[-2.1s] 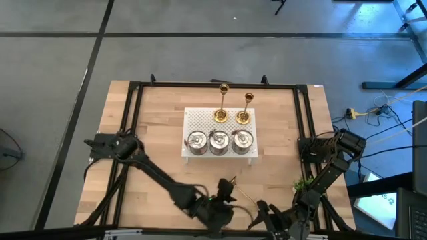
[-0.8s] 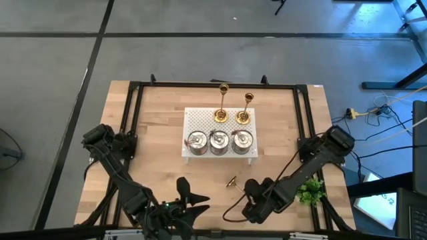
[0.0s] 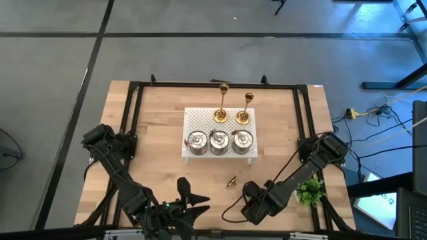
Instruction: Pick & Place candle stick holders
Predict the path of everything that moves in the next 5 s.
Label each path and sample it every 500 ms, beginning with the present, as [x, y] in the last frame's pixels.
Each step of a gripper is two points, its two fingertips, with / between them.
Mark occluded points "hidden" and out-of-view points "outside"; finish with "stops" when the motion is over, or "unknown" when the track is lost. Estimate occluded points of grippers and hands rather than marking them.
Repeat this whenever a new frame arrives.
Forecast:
gold candlestick holder: [246, 195] [238, 198] [238, 213] [238, 228] [238, 238] [235, 232] [229, 215] [226, 206] [224, 201] stops
robot's left gripper: [210, 199]/[210, 206] [207, 198]/[208, 205] [191, 216]/[192, 224] [197, 214]/[197, 221] [197, 210]/[198, 218] [202, 200]/[203, 208] [215, 211]/[214, 219] [218, 202]/[219, 209] [220, 201]/[221, 210] [222, 205]/[223, 213] [222, 209]/[222, 209]
robot's right gripper: [252, 203]/[256, 199] [243, 204]/[243, 203] [234, 209]/[235, 208] outside outside [231, 227]/[231, 227] [229, 198]/[228, 198] [228, 191]/[228, 191] [226, 186]/[225, 187] stops

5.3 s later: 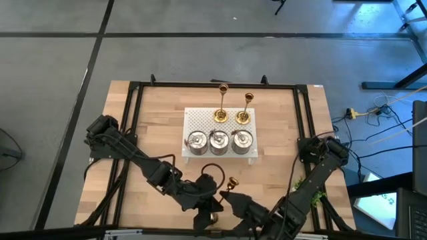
gold candlestick holder: [222, 201] [219, 200] [217, 199] [213, 201] [202, 207] [200, 217] [199, 210] [192, 209] [183, 209] [176, 178] [178, 142]
robot's left gripper: [223, 210]/[223, 210] [221, 211]/[221, 211] [220, 203]/[220, 203] [216, 201]/[216, 201] [206, 206]/[206, 207] [204, 216]/[204, 216] [202, 212]/[202, 212] [201, 208]/[201, 208] [190, 210]/[190, 211] [186, 181]/[186, 181] [184, 142]/[184, 142]
robot's right gripper: [221, 190]/[220, 189] [218, 208]/[220, 196] outside outside outside outside outside outside/[230, 236] outside/[234, 239] outside/[242, 230] [268, 207]/[255, 188]

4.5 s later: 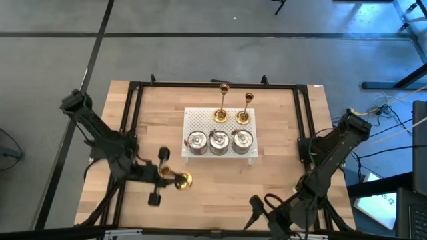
gold candlestick holder: [176, 178] [178, 142] [186, 114] [194, 103] [196, 102] [197, 104] [197, 105] [197, 106] [197, 107] [197, 110] [198, 112]
robot's left gripper: [186, 181]/[186, 181] [184, 142]/[184, 142] [196, 113]/[196, 113] [200, 103]/[200, 103] [204, 102]/[204, 103] [204, 104]/[204, 104] [203, 110]/[203, 110] [203, 111]/[203, 111] [203, 111]/[203, 111] [203, 114]/[203, 114] [204, 115]/[204, 115]
robot's right gripper: outside/[242, 230] [268, 207]/[255, 188] [267, 169]/[259, 151] [263, 156]/[257, 138] [260, 140]/[255, 123] stops

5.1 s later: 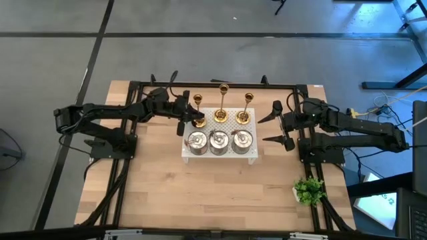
robot's left gripper: [205, 116]/[205, 116] [205, 116]/[205, 116] [205, 115]/[205, 116] [204, 114]/[204, 116] [204, 111]/[203, 116] [198, 106]/[199, 114] [191, 109]/[192, 117] [187, 119]/[186, 128] [187, 147]/[182, 156] [191, 178]/[185, 187] [195, 189]/[189, 199]
robot's right gripper: [262, 139]/[258, 123] [262, 139]/[258, 123] [262, 139]/[258, 123] [263, 141]/[258, 125] [263, 141]/[258, 125] [263, 141]/[258, 125] [263, 141]/[258, 125] [263, 141]/[258, 125] [265, 147]/[258, 131] [271, 166]/[259, 149] [269, 165]/[256, 148]

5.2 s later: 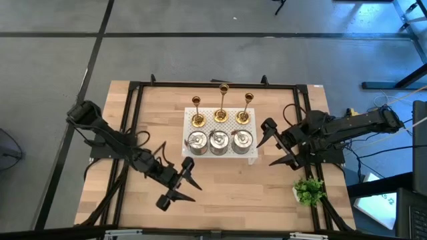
robot's left gripper: [201, 191]/[195, 201] [215, 191]/[210, 202] [210, 173]/[210, 184] [201, 157]/[203, 167] [194, 153]/[197, 161] [191, 152]/[193, 157] [190, 153]/[190, 154] [190, 157]/[190, 157] [189, 149]/[189, 149] [189, 145]/[189, 145] [191, 145]/[191, 145]
robot's right gripper: [269, 165]/[257, 147] [268, 168]/[255, 152] [266, 170]/[254, 153] [258, 163]/[250, 146] [257, 161]/[252, 145] [258, 161]/[253, 147] [258, 162]/[254, 148] [258, 162]/[254, 148] [259, 162]/[254, 148] [259, 162]/[254, 148] [256, 160]/[252, 146]

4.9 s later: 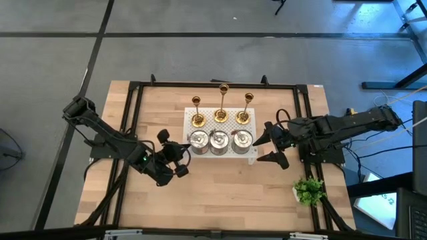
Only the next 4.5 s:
robot's left gripper: [191, 145]/[191, 145] [192, 145]/[192, 145] [192, 145]/[192, 145] [192, 145]/[192, 145] [190, 145]/[190, 145] [184, 154]/[184, 154] stops
robot's right gripper: [257, 160]/[253, 146] [252, 162]/[247, 148] [252, 163]/[247, 149] [253, 164]/[247, 151] [256, 168]/[248, 155] [264, 179]/[251, 165] [271, 179]/[259, 163] [273, 163]/[265, 146] [266, 143]/[263, 127] [263, 139]/[262, 124]

